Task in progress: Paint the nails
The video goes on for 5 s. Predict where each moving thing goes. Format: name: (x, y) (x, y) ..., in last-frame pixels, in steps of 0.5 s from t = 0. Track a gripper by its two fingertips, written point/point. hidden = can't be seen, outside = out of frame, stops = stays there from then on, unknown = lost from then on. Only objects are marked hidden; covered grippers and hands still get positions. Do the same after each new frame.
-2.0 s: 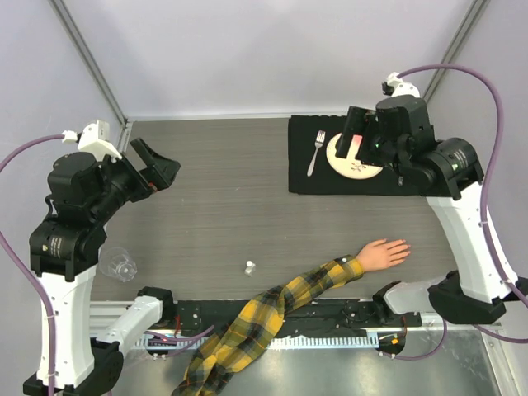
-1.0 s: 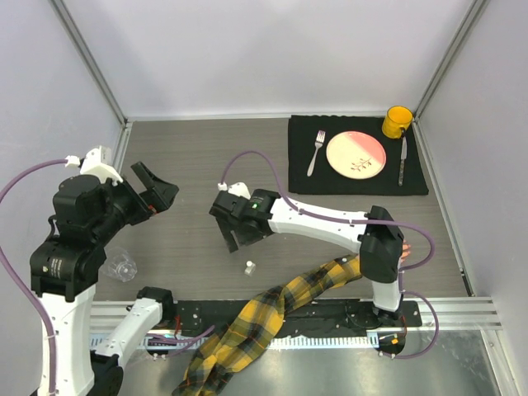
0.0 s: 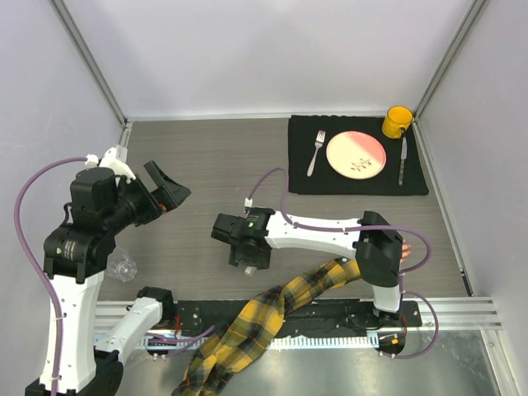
clear nail polish bottle: (249, 270) (249, 270) (249, 270) (252, 260) (276, 217) (269, 232) (264, 244) (264, 239) (264, 234) (264, 233) (260, 228)
white brush cap: (249, 264) (249, 264) (249, 264) (252, 254) (285, 214) (277, 227) (272, 237) (273, 234) (273, 229) (272, 227) (268, 221)
robot's left gripper: (162, 204)/(188, 189) (162, 204)/(188, 190) (161, 206)/(187, 192) (159, 208)/(186, 195) (213, 212)/(226, 212) (254, 215)/(253, 226) (267, 223)/(261, 237) (270, 236)/(262, 248) (270, 241)/(265, 250) (270, 239)/(266, 247) (270, 236)/(268, 241)
robot's right gripper: (240, 263)/(259, 266) (244, 262)/(258, 264) (246, 264)/(255, 266) (253, 258)/(257, 258) (287, 211)/(291, 208) (282, 233)/(283, 229) (272, 235)/(272, 230) (275, 235)/(275, 230) (274, 228)/(274, 224) (272, 228)/(272, 223) (272, 227)/(274, 214)

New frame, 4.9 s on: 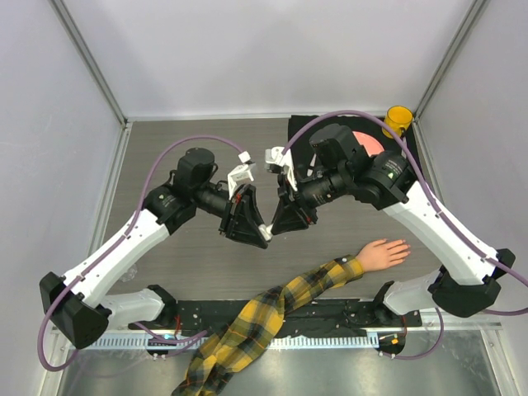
clear nail polish bottle: (264, 233) (251, 217) (236, 205) (230, 199) (234, 206) (237, 241) (223, 225) (212, 210) (209, 209) (206, 210) (215, 221)
white brush cap: (272, 227) (257, 208) hidden hidden hidden (239, 238) (225, 216) (215, 200) (212, 197) (210, 199) (217, 210)
robot's left gripper: (270, 240)/(267, 245) (256, 220)/(259, 226) (238, 193)/(244, 198) (236, 192)/(242, 197) (237, 201)/(243, 205) (248, 244)/(247, 252) (231, 221)/(234, 229) (220, 206)/(225, 212) (218, 205)/(223, 210) (218, 207)/(223, 213) (227, 220)/(231, 226)
robot's right gripper: (272, 228)/(272, 224) (268, 191)/(290, 180) (237, 197)/(257, 195) (232, 187)/(243, 185) (233, 192)/(237, 191) (236, 237)/(235, 232) (236, 221)/(245, 206) (220, 204)/(237, 193) (207, 204)/(216, 198) (204, 200)/(216, 193) (211, 213)/(213, 211)

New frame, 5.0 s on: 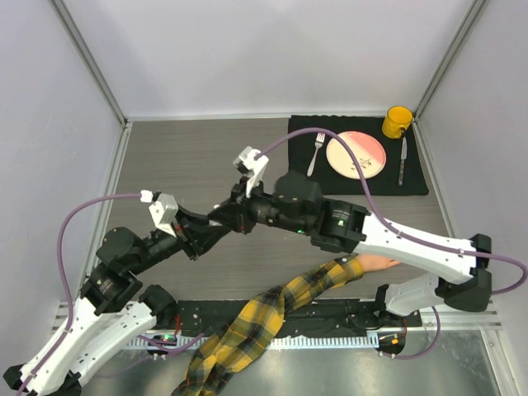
clear nail polish bottle: (215, 222) (222, 223) (219, 211) (216, 202) (225, 219) (229, 230) (219, 214) (213, 212) (224, 230) (222, 239) (211, 221)
white brush cap: (217, 210) (225, 212) (224, 200) (221, 190) (225, 206) (230, 218) (221, 203) (216, 200) (224, 217) (224, 229) (213, 210)
robot's left gripper: (227, 220)/(231, 226) (238, 234)/(239, 241) (225, 200)/(230, 206) (224, 197)/(229, 202) (236, 214)/(240, 221) (242, 237)/(243, 245) (225, 210)/(230, 215) (221, 205)/(226, 210) (229, 214)/(233, 220) (238, 244)/(238, 253) (221, 215)/(225, 222)
robot's right gripper: (211, 213)/(213, 211) (228, 231)/(227, 217) (232, 184)/(249, 171) (214, 191)/(226, 183) (223, 208)/(224, 206) (230, 232)/(228, 218) (233, 206)/(246, 191) (206, 198)/(217, 190) (214, 205)/(216, 203) (223, 244)/(219, 230) (222, 214)/(234, 194)

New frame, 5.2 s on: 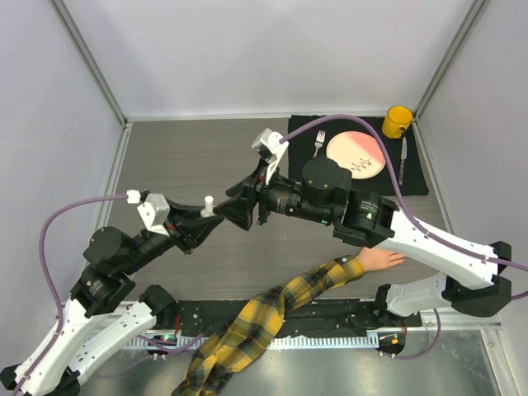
clear nail polish bottle: (208, 213) (212, 223) (224, 256) (212, 231) (196, 215) (195, 211) (211, 221) (229, 239) (223, 224) stops
white brush cap: (209, 202) (213, 211) (223, 243) (211, 220) (193, 203) (196, 199) (212, 210) (228, 225) (224, 212) (223, 210) hidden
robot's left gripper: (218, 208)/(223, 215) (219, 205)/(224, 212) (238, 255)/(236, 264) (219, 219)/(222, 227) (204, 208)/(209, 214) (206, 206)/(211, 212) (221, 216)/(224, 223) (242, 239)/(242, 247) (232, 221)/(234, 228) stops
robot's right gripper: (215, 206)/(227, 190) (207, 198)/(209, 197) (218, 251)/(216, 246) (224, 222)/(233, 199) (211, 209)/(226, 191) (188, 212)/(202, 196) (199, 211)/(201, 207) (223, 244)/(221, 229) (232, 220)/(245, 199) (221, 210)/(234, 193) (223, 217)/(229, 210)

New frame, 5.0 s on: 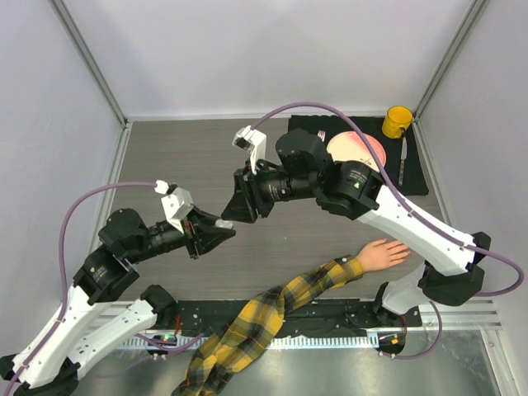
clear nail polish bottle: (224, 224) (227, 233) (234, 254) (230, 249) stops
white brush cap: hidden (229, 222) (239, 243) (235, 238) (239, 237) (239, 236) (241, 235) (242, 233) stops
robot's left gripper: (232, 223)/(235, 230) (236, 233)/(238, 240) (242, 258)/(241, 266) (237, 247)/(238, 256) (241, 251)/(241, 259) stops
robot's right gripper: (223, 216)/(229, 208) (227, 226)/(228, 223) (238, 248)/(237, 244) (231, 240)/(231, 235) (236, 242)/(236, 237) (237, 238)/(237, 234) (238, 237)/(238, 232) (241, 235)/(241, 230) stops

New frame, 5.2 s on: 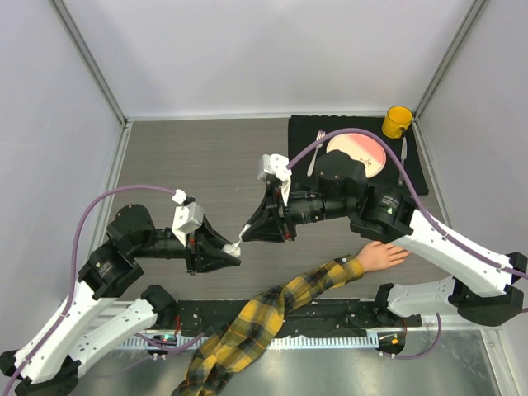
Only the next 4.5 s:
clear nail polish bottle: (232, 250) (232, 250) (224, 225) (224, 193) (228, 166) (236, 147) (241, 132) (241, 120) (244, 117) (244, 116)
white brush cap: (245, 231) (247, 230) (281, 184) (343, 186) (395, 206) (415, 230) (423, 237) (422, 243) (420, 239) (417, 240)
robot's left gripper: (241, 252)/(241, 260) (241, 252)/(241, 260) (233, 227)/(236, 235) (229, 187)/(235, 191) (227, 169)/(234, 171) (242, 150)/(249, 153) (245, 135)/(252, 137) (242, 122)/(248, 124) stops
robot's right gripper: (243, 234)/(243, 229) (245, 233)/(245, 228) (274, 188)/(277, 186) (340, 168)/(344, 169) (400, 204)/(403, 208) (422, 234)/(424, 238) (430, 236)/(432, 240) (424, 245)/(426, 248) (425, 237)/(427, 240) (420, 239)/(422, 242)

